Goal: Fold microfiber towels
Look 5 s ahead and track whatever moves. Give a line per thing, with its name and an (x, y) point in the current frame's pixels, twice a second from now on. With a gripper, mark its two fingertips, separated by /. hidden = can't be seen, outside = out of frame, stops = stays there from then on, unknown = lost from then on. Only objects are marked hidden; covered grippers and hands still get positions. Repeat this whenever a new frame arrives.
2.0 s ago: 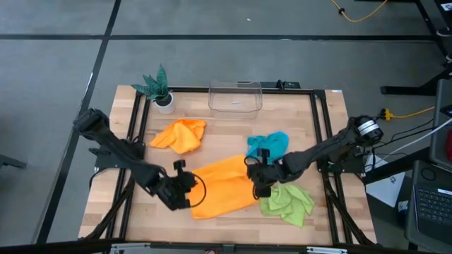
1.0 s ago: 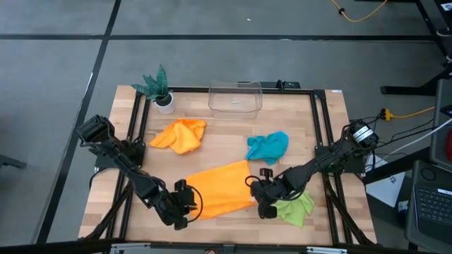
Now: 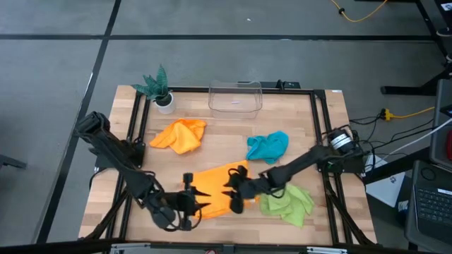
orange microfiber towel: (220, 189) (215, 188) (214, 192) (215, 186) (215, 186) (215, 186) (215, 186) (215, 186) (215, 183) stops
robot's left gripper: (211, 196)/(211, 202) (195, 174)/(197, 181) (196, 177)/(198, 183) (197, 182)/(198, 189) (198, 183)/(199, 189) (198, 181)/(199, 188) (200, 177)/(201, 184) stops
robot's right gripper: (221, 193)/(223, 187) (213, 183)/(215, 178) (211, 191)/(208, 187) (201, 192)/(197, 189) (200, 199)/(199, 193) (211, 167)/(214, 163) (209, 177)/(212, 172) (212, 174)/(215, 170) (205, 180)/(207, 175) (203, 188)/(203, 182) (196, 184)/(195, 179)

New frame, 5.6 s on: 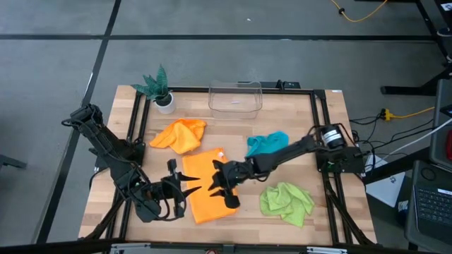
robot's left gripper: (200, 179)/(201, 186) (204, 181)/(205, 188) (205, 180)/(206, 187) (205, 182)/(206, 191) (206, 193)/(205, 202) (205, 218)/(202, 226) (204, 223)/(202, 231) (204, 220)/(202, 231) (202, 217)/(200, 227) (201, 216)/(200, 226) (199, 214)/(199, 220)
robot's right gripper: (210, 197)/(209, 191) (226, 202)/(223, 196) (226, 203)/(224, 197) (226, 204)/(221, 192) (231, 211)/(226, 199) (237, 224)/(232, 210) (236, 221)/(232, 207) (235, 219)/(231, 205) (235, 219)/(231, 207) (235, 219)/(232, 207) (234, 214)/(233, 210)

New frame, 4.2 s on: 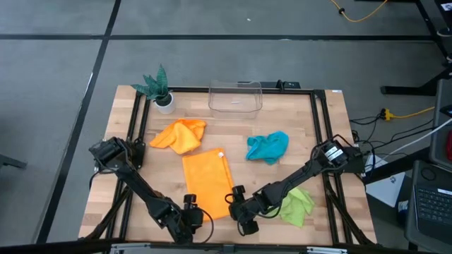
orange microfiber towel: (209, 185) (210, 186) (210, 187) (212, 196) (210, 218) (207, 215) (206, 215) (206, 215) (206, 214) stops
robot's left gripper: (202, 215)/(201, 226) (199, 215)/(198, 224) (200, 217)/(200, 218) (203, 231)/(203, 231) (204, 243)/(204, 243) (195, 226)/(195, 226) (194, 220)/(194, 223) (191, 217)/(191, 223) (190, 214)/(190, 220) stops
robot's right gripper: (235, 219)/(231, 207) (235, 218)/(232, 208) (233, 212)/(233, 211) (236, 223)/(236, 223) (230, 223)/(230, 222) (222, 203)/(222, 203) (220, 196)/(220, 194) (219, 201)/(218, 192) (220, 202)/(219, 190) (206, 210)/(207, 200) (202, 206)/(204, 197)

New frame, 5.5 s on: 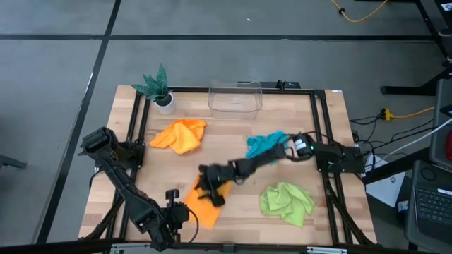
orange microfiber towel: (207, 200) (208, 183) (207, 183) (206, 183) (205, 183) (204, 184) (206, 183) (230, 189) (237, 189) stops
robot's right gripper: (201, 197)/(197, 188) (195, 181)/(192, 172) (197, 179)/(199, 170) (203, 175)/(208, 167) (200, 178)/(205, 169) (202, 188)/(204, 179) (203, 189)/(200, 180) (208, 189)/(205, 178) (212, 192)/(209, 181) (238, 182)/(237, 171) (233, 180)/(232, 170)

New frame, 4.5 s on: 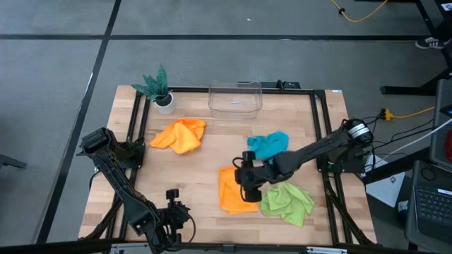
robot's right gripper: (238, 183)/(237, 172) (233, 180)/(232, 170) (236, 178)/(235, 170) (242, 173)/(242, 173) (252, 169)/(252, 168) (253, 171)/(253, 169) (252, 169)/(252, 162) (242, 164)/(244, 155) (230, 191)/(232, 183) (222, 202)/(223, 194) (224, 200)/(225, 194)

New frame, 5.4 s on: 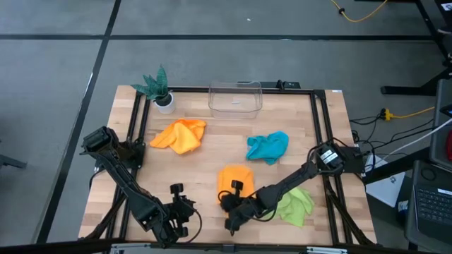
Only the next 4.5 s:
orange microfiber towel: (235, 191) (227, 211) (228, 212) (228, 214) (228, 215) (227, 211) (220, 188) (215, 176) (209, 176) (203, 184)
robot's left gripper: (196, 203)/(196, 209) (203, 210)/(201, 216) (216, 207)/(214, 216) (222, 199)/(220, 208) (223, 199)/(222, 203) (215, 186)/(215, 186) (203, 170)/(203, 170) (190, 154)/(190, 154) (178, 171)/(178, 171) (164, 195)/(164, 195)
robot's right gripper: (220, 205)/(220, 204) (217, 217)/(217, 217) (218, 217)/(218, 216) (219, 221)/(219, 221) (219, 223)/(219, 223) (224, 217)/(224, 217) (227, 190)/(227, 189) (222, 174)/(222, 173) (226, 182)/(228, 170) (226, 196)/(228, 184)

